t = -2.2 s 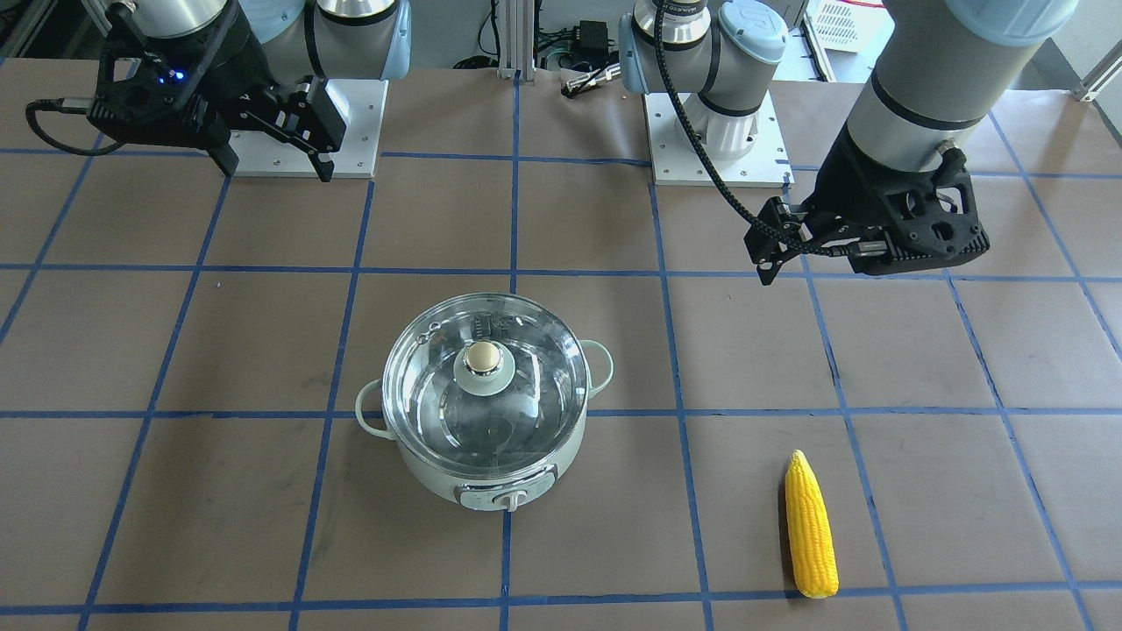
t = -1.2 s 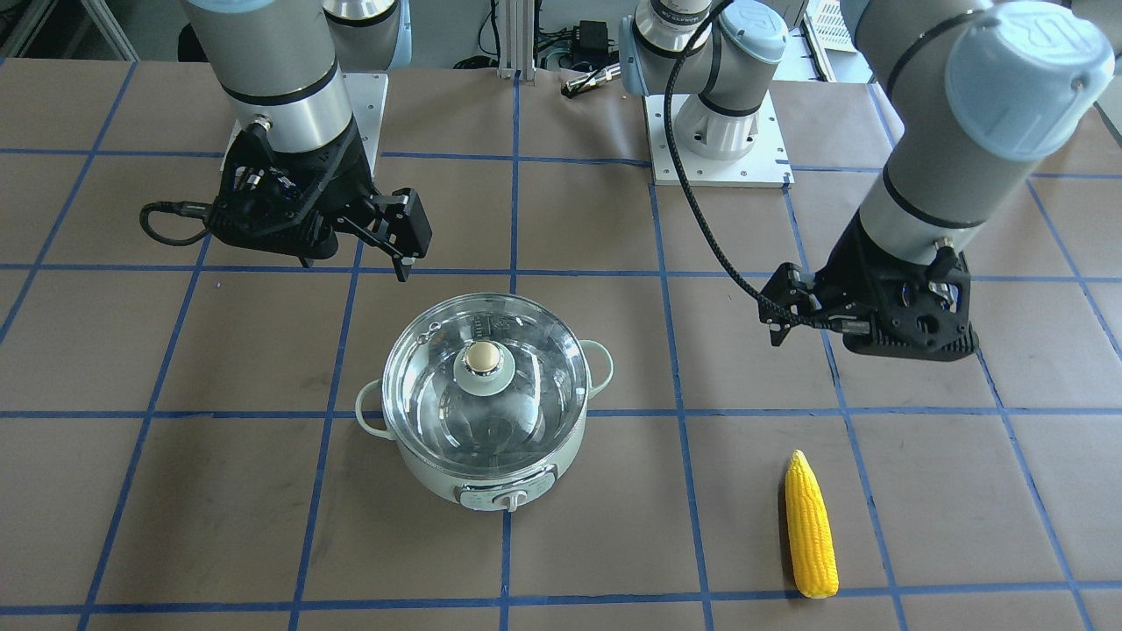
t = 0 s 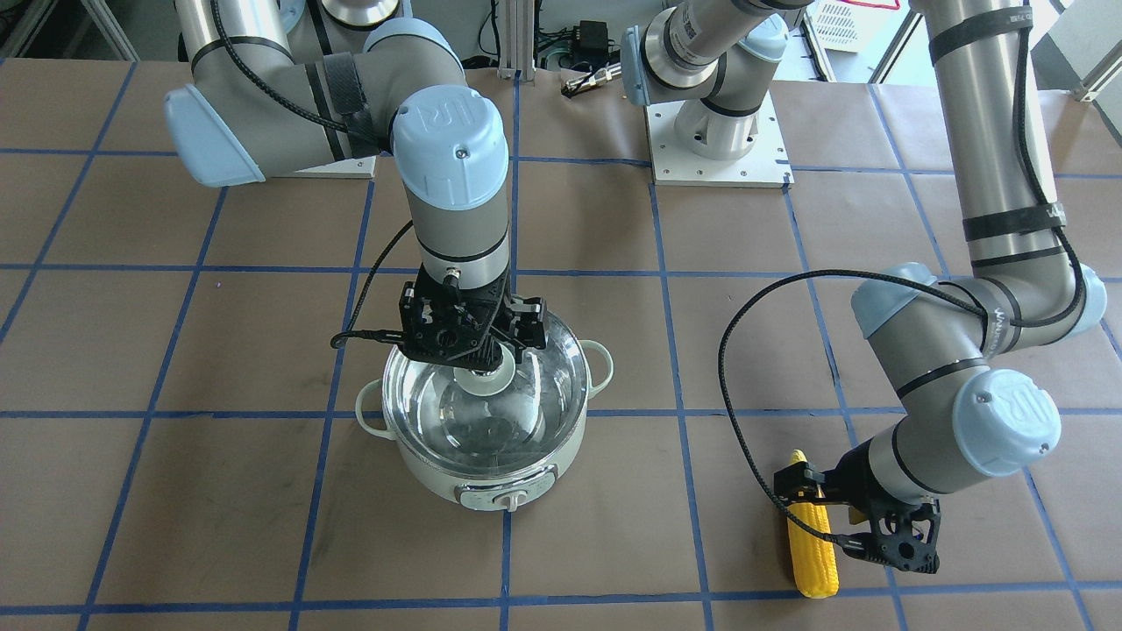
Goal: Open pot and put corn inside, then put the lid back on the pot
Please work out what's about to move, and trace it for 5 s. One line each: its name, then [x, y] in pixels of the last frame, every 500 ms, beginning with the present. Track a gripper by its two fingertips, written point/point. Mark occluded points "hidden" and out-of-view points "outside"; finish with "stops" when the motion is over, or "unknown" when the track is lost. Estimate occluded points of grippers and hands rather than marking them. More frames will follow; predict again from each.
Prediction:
glass pot lid with knob: [484, 377] [475, 374] [467, 370] [430, 352] [324, 299] [302, 285] [299, 281] [296, 277] [296, 277] [296, 277] [329, 297]
yellow corn cob: [810, 526] [815, 516] [820, 506] [791, 478] [681, 406] [613, 393] [554, 393] [500, 394] [487, 404] [473, 407] [465, 408]
robot's left gripper: [848, 516]/[781, 502] [829, 528]/[769, 516] [818, 524]/[789, 520] [813, 485]/[782, 485] [679, 418]/[675, 418] [560, 370]/[555, 370] [519, 369]/[515, 369] [505, 381]/[499, 380] [520, 391]/[468, 388] [547, 367]/[476, 365] [638, 365]/[562, 366]
robot's right gripper: [516, 363]/[443, 351] [512, 370]/[456, 363] [503, 375]/[463, 370] [452, 331]/[407, 325] [331, 269]/[282, 261] [323, 261]/[274, 254] [321, 261]/[272, 254] [319, 253]/[269, 248] [318, 252]/[268, 247] [319, 252]/[270, 247] [328, 263]/[279, 258]

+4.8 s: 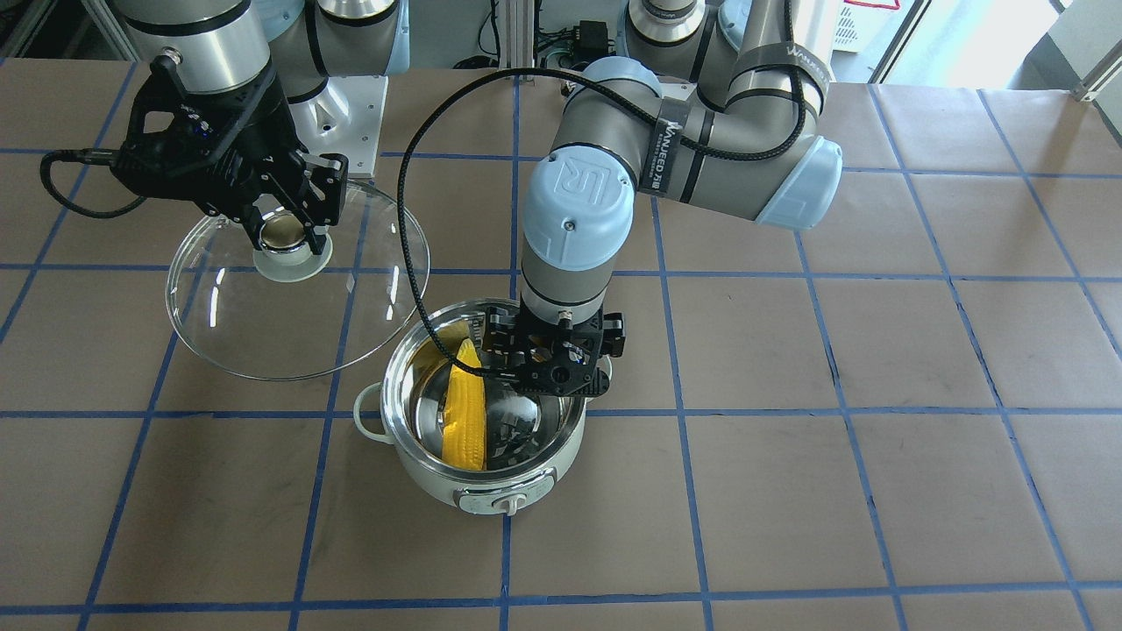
glass pot lid with knob: [296, 277] [376, 326] [456, 375] [475, 386] [477, 387] stops
robot's left gripper: [589, 362]/[516, 360] [723, 352]/[643, 356] [788, 317]/[703, 321] [797, 296]/[710, 299] [796, 291]/[710, 295] [795, 291]/[710, 295] [796, 291]/[710, 295] [807, 293]/[720, 298] stops
robot's right gripper: [320, 253]/[270, 249] [382, 311]/[334, 307] [484, 372]/[441, 366] [495, 379]/[454, 374] [495, 381]/[454, 376] [495, 382]/[455, 376] [496, 381]/[456, 375] stops

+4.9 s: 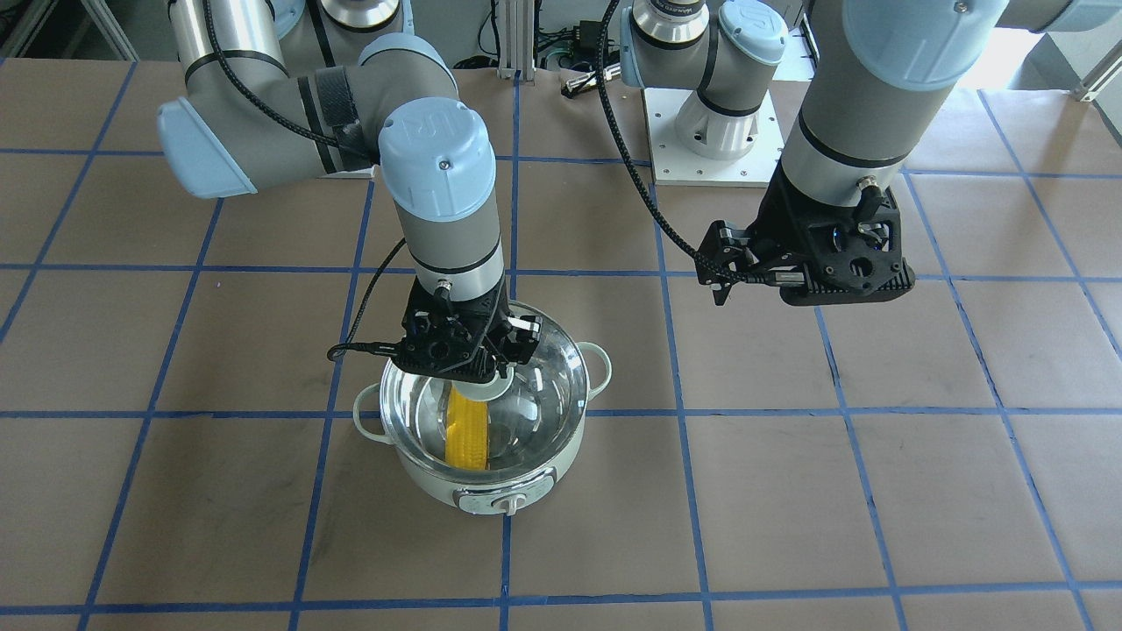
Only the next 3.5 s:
robot's left gripper: [807, 294]/[720, 300] [806, 294]/[720, 300] [806, 294]/[720, 300] [806, 294]/[720, 300] [806, 295]/[720, 301] [804, 290]/[717, 295] [806, 273]/[716, 277] [806, 274]/[717, 279]
robot's right gripper: [502, 377]/[463, 371] [501, 375]/[461, 368] [501, 376]/[461, 370] [513, 375]/[448, 365] [517, 373]/[442, 361] [466, 319]/[381, 312] [368, 266]/[278, 259] [347, 243]/[254, 236]

